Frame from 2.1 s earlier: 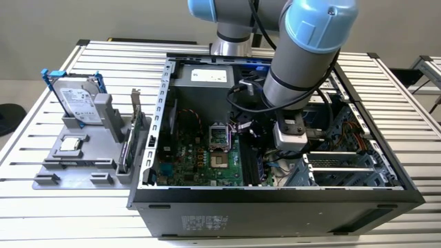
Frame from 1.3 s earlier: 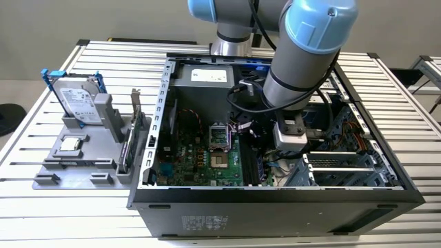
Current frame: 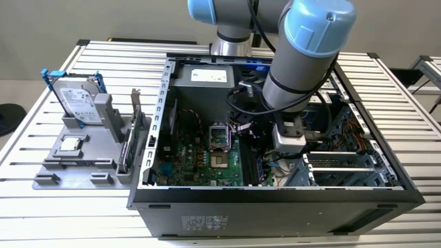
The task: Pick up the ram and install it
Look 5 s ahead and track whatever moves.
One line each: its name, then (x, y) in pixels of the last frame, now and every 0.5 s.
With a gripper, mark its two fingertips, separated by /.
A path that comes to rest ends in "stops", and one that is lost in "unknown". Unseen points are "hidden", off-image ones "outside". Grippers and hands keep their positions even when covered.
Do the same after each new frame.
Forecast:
gripper: (258, 154)/(258, 154) (257, 154)/(257, 154) (258, 154)/(258, 154) (240, 149)/(278, 151) (240, 148)/(278, 151) (241, 148)/(279, 150) (241, 147)/(279, 149) (259, 151)/(259, 151) stops

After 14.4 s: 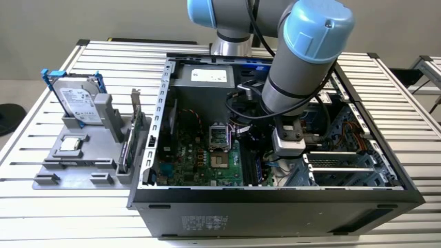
gripper: (257, 156)/(257, 156) (257, 156)/(257, 156) (257, 157)/(257, 157) (257, 157)/(257, 157) (256, 157)/(256, 157) (256, 157)/(256, 157) (256, 157)/(256, 157) (239, 153)/(276, 155) (239, 153)/(276, 155) (240, 150)/(278, 151) (241, 144)/(280, 146)

